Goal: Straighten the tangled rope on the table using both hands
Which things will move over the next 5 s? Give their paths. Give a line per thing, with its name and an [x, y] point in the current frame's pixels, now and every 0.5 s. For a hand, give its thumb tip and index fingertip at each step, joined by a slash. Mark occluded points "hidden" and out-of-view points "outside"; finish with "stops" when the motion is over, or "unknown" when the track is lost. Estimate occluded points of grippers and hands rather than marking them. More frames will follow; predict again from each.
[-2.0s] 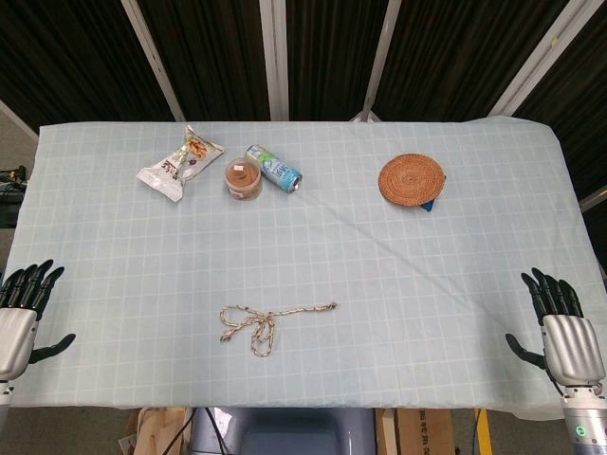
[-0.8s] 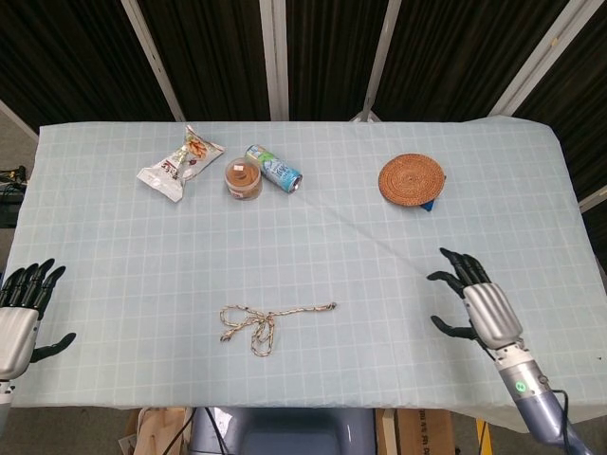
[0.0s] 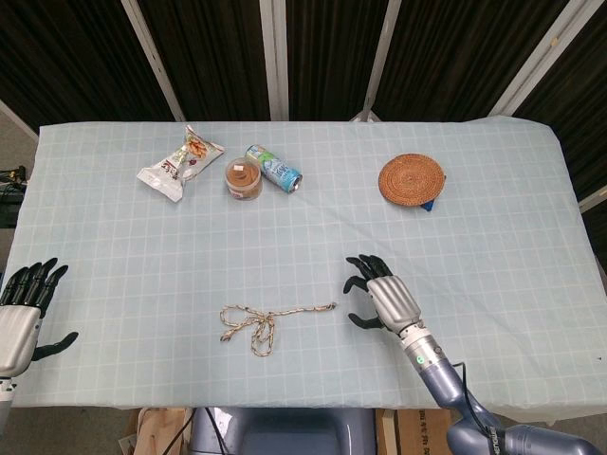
beige braided rope: [266, 319] [266, 319] [266, 319] [266, 320] [268, 320] [276, 319] [282, 318] [288, 317] [293, 316] [299, 314] [304, 311]
left robot hand: [78, 333]/[68, 265] [79, 333]/[69, 265] [78, 332]/[67, 264] [78, 331]/[66, 264] [82, 332]/[72, 265] [103, 334]/[101, 274] [149, 324]/[154, 283] [197, 327]/[206, 301] [226, 335]/[237, 317] [243, 339]/[255, 322] [251, 342]/[262, 326]
right robot hand: [349, 315]/[344, 293] [322, 318]/[321, 302] [319, 312]/[318, 305] [318, 314]/[317, 308] [323, 313]/[324, 309] [342, 312]/[343, 307] [354, 310]/[355, 306] [361, 307]/[362, 302] [366, 303]/[367, 298] stops

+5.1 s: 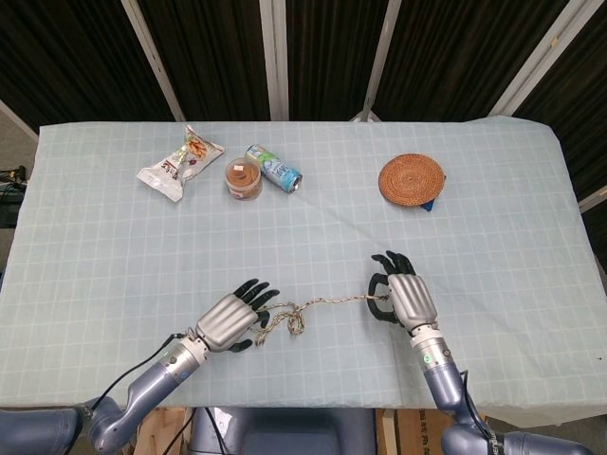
beige braided rope: [304, 311] [309, 309] [313, 308] [317, 306] [319, 305] [318, 304] [314, 295] [305, 288] [294, 281] [293, 288] [296, 295]
left robot hand: [252, 342]/[263, 327] [262, 341]/[270, 329] [267, 339]/[274, 331] [273, 339]/[278, 332] [273, 339]/[277, 334] [260, 331]/[264, 326] [223, 305]/[227, 300] [150, 284]/[153, 278] [104, 287]/[104, 280] [95, 296]/[95, 290] [104, 300]/[104, 294]
right robot hand: [369, 300]/[370, 295] [372, 298]/[373, 293] [374, 297]/[375, 292] [377, 296]/[378, 290] [380, 293]/[381, 288] [388, 288]/[389, 283] [411, 278]/[412, 273] [444, 275]/[445, 270] [467, 280]/[468, 276] [473, 289]/[475, 284] [470, 294]/[472, 289]

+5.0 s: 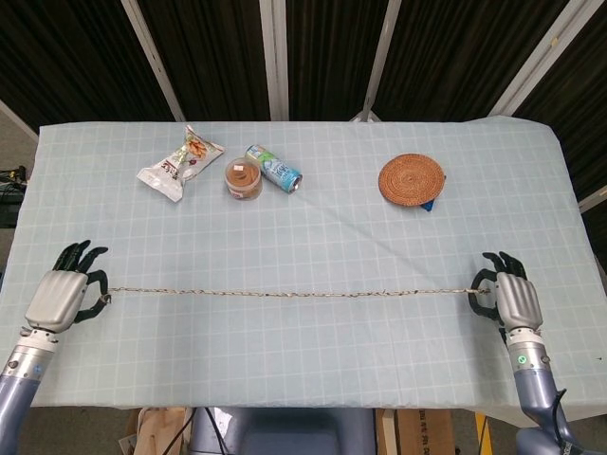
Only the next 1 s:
beige braided rope: [296, 295] [282, 299] [281, 299]
left robot hand: [104, 300]/[104, 294] [115, 300]/[116, 293] [102, 314]/[111, 264]
right robot hand: [470, 294]/[472, 289] [473, 293]/[472, 279] [480, 294]/[489, 252]

